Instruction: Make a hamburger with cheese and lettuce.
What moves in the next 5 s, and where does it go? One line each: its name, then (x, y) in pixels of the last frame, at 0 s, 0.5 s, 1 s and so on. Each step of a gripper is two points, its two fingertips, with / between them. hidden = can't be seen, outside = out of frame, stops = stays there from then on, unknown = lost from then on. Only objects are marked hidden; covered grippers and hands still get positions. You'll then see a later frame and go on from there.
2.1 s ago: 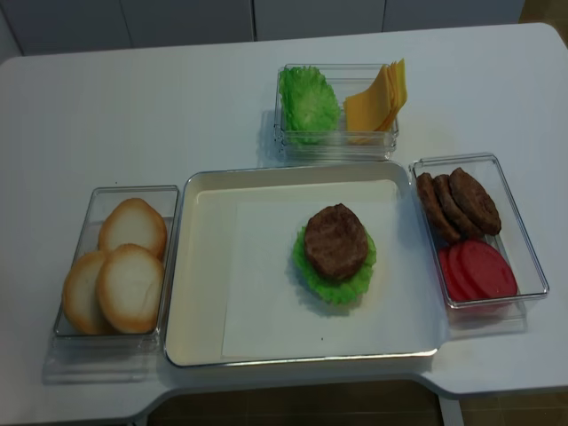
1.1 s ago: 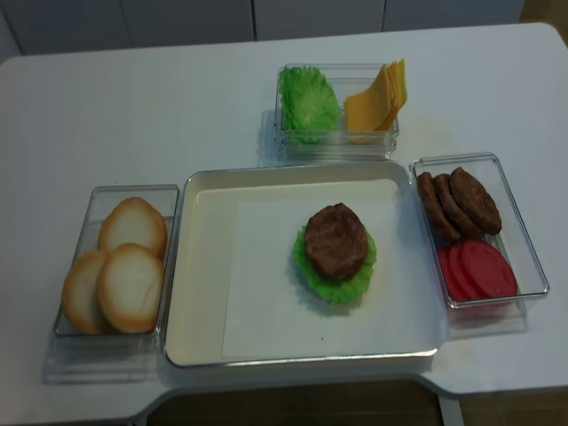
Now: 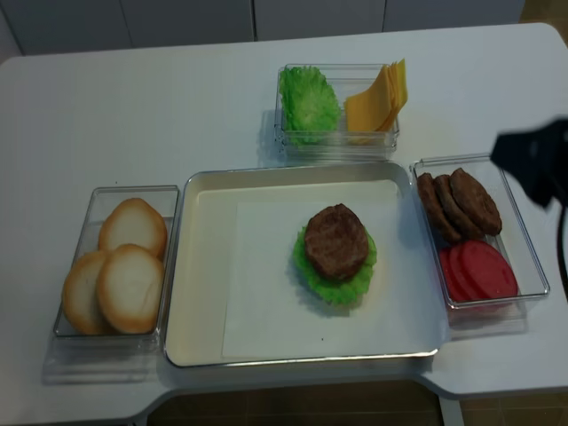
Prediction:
black robot gripper: (492, 157)/(500, 162) (437, 50)/(445, 55) (403, 59)/(414, 60) (398, 84)/(409, 86) (393, 89)/(405, 91) (394, 92)/(402, 96) (397, 95)/(404, 98) (404, 96)/(410, 100) (401, 94)/(405, 97) (397, 89)/(400, 91) (397, 80)/(399, 83)

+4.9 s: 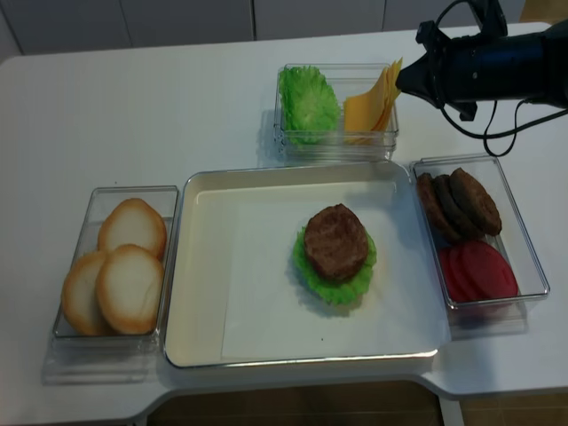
yellow cheese slice: (390, 96) (396, 83) (398, 62) (395, 54) (393, 45) (386, 55) (378, 73) (376, 89) (365, 85) (372, 66) (383, 73)
yellow cheese slice: (387, 98) (393, 85) (396, 66) (391, 58) (387, 49) (381, 63) (375, 89) (354, 112) stops
black robot gripper: (396, 84)/(399, 87) (402, 56)/(403, 59) (404, 30)/(406, 33) (405, 18)/(407, 21) (405, 6)/(408, 9) (398, 19)/(400, 22) (386, 43)/(389, 47) (385, 67)/(389, 71) (376, 58)/(379, 62) (381, 43)/(383, 46) (394, 50)/(397, 53)

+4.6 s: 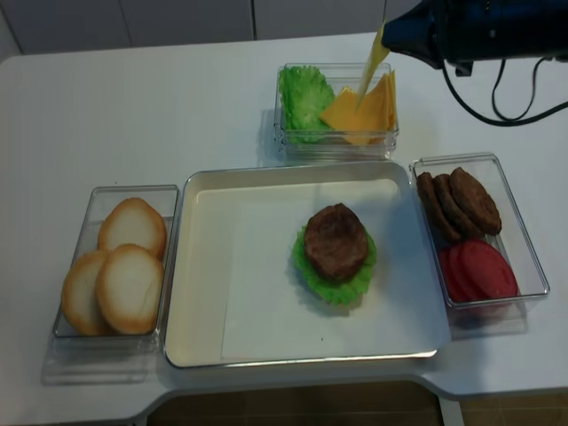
yellow cheese slice: (374, 64) (385, 74) (394, 100) (382, 164) (337, 191) (320, 205) (318, 214) (318, 224) (325, 235) (333, 233) (335, 233)
black robot gripper: (382, 41)/(384, 44) (396, 51)/(398, 54) (407, 77)/(410, 81) (394, 140)/(397, 143) (345, 167)/(348, 171) (327, 182)/(330, 186) (324, 192)/(327, 195) (327, 203)/(329, 206) (343, 213)/(346, 216) (356, 213)/(359, 216) (359, 217)/(362, 218)

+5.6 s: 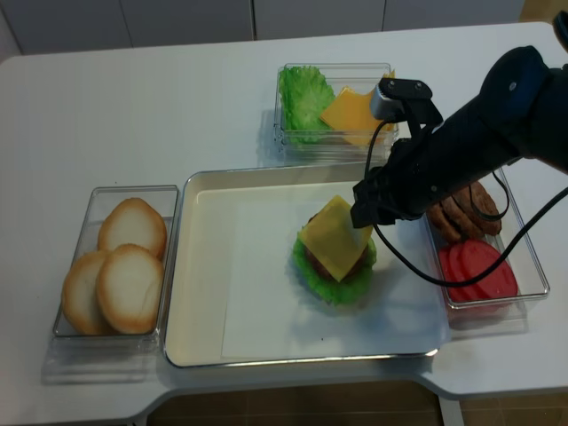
black robot gripper: (354, 225)/(362, 225) (364, 220)/(381, 218) (408, 219)/(426, 219) (468, 230)/(485, 230) (497, 262)/(515, 264) outside outside outside outside outside outside

